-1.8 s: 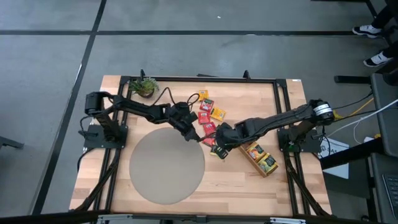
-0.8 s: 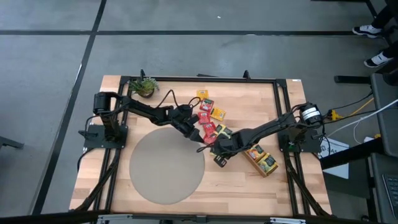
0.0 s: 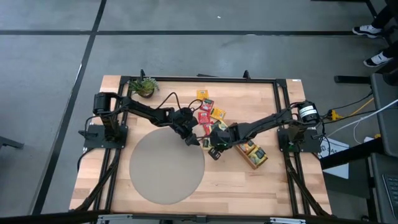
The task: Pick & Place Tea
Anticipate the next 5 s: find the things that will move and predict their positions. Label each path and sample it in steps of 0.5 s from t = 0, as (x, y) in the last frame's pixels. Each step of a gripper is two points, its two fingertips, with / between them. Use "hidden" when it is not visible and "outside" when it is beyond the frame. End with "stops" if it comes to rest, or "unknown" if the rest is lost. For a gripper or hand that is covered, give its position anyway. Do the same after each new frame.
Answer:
wooden tea organizer box: (246, 146) (246, 146) (246, 146) (246, 145) (248, 144) (250, 129) (252, 121) stops
robot's right gripper: (215, 147)/(216, 147) (220, 144)/(220, 144) (236, 155)/(237, 155) (246, 163)/(247, 163) (252, 157)/(252, 156) (249, 138)/(250, 138) (246, 127)/(246, 127) (224, 139)/(224, 138) (216, 146)/(216, 146) stops

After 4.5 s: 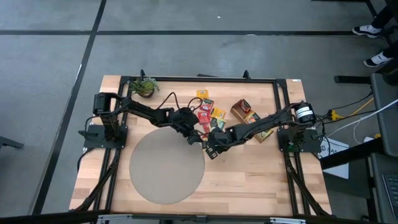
green tea packet: (209, 144) (207, 143) (206, 143) (205, 144) (205, 144) (201, 144) (200, 147) (202, 147) (201, 146) (200, 141) (199, 136)
robot's left gripper: (201, 138)/(203, 141) (198, 139)/(201, 142) (201, 138)/(204, 141) (202, 139)/(203, 140) (202, 140)/(202, 140) (198, 139)/(198, 139) (198, 142)/(198, 142) (202, 140)/(202, 140) (199, 141)/(199, 141) (197, 133)/(197, 133) (195, 115)/(195, 116)
robot's right gripper: (216, 149)/(216, 149) (214, 148)/(214, 147) (214, 148)/(214, 148) (213, 148)/(213, 148) (212, 149)/(213, 148) (205, 143)/(206, 142) (201, 143)/(203, 139) (202, 146)/(203, 142) (203, 144)/(203, 144) (206, 147)/(206, 147) (204, 136)/(204, 136)

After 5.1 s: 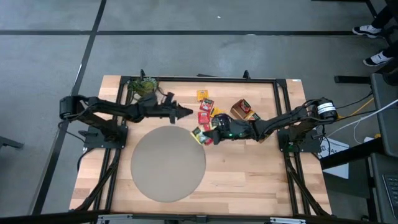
green tea packet: (199, 135) (200, 116) (199, 110) (199, 110) (198, 110) (198, 110) (198, 112) (197, 115) (196, 122) (195, 129) (195, 132)
robot's left gripper: (193, 111)/(193, 111) (186, 109)/(187, 109) (192, 108)/(192, 109) (192, 109)/(193, 110) (192, 110)/(192, 110) (193, 111)/(193, 111) (194, 110)/(194, 111) (194, 111)/(194, 111) (192, 119)/(192, 119) (191, 129)/(191, 130) (193, 127)/(193, 128)
robot's right gripper: (203, 133)/(203, 133) (203, 115)/(203, 115) (202, 109)/(202, 109) (202, 109)/(202, 109) (202, 110)/(202, 110) (201, 111)/(201, 111) (201, 112)/(201, 112) (201, 111)/(201, 111) (199, 119)/(200, 118) (200, 128)/(200, 127) (200, 128)/(200, 127)

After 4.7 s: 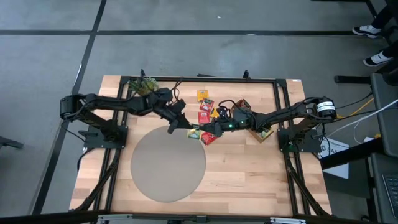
green tea packet: (195, 132) (195, 132) (195, 132) (195, 132) (197, 138) (228, 143) (246, 137) (258, 129) (260, 127) (261, 127) (264, 128)
robot's right gripper: (200, 128)/(200, 127) (200, 128)/(200, 127) (200, 128)/(200, 127) (200, 129)/(200, 129) (201, 133)/(201, 133) (231, 140)/(231, 140) (261, 134)/(261, 134) (265, 127)/(265, 127) (266, 124)/(266, 124) (265, 124)/(265, 124) (273, 121)/(273, 121)

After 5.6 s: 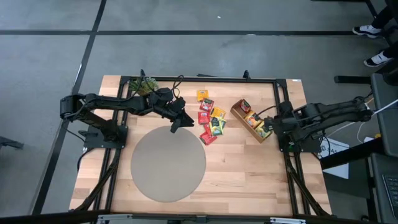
wooden tea organizer box: (252, 121) (252, 121) (252, 121) (252, 121) (252, 121) (252, 121) (252, 121) (250, 119) (243, 111) (238, 105) (234, 101)
green tea packet: (264, 129) (263, 129) (263, 129) hidden hidden hidden hidden hidden (252, 116) (249, 112) (246, 109)
robot's right gripper: (273, 122)/(274, 122) (271, 122)/(274, 122) (261, 124)/(265, 123) (240, 129)/(243, 129) (262, 147)/(262, 147) (271, 147)/(271, 147) (271, 141)/(271, 141) (270, 140)/(270, 140) (264, 127)/(264, 127) (258, 111)/(258, 111) (236, 110)/(237, 109)

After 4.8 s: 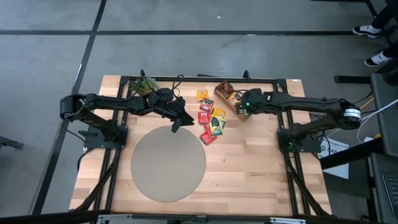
robot's left gripper: (194, 121)/(194, 124) (194, 123)/(195, 126) (200, 123)/(200, 124) (201, 122)/(201, 122) (206, 125)/(207, 125) (208, 124)/(208, 124) (209, 131)/(209, 131) (208, 133)/(208, 133) stops
robot's right gripper: (246, 108)/(247, 108) (227, 119)/(228, 119) (226, 129)/(227, 129) (224, 130)/(227, 130) (221, 133)/(225, 133) (217, 136)/(220, 136) (216, 134)/(220, 134) (215, 132)/(219, 132) (214, 127)/(218, 128) (214, 127)/(217, 128) (213, 123)/(217, 123)

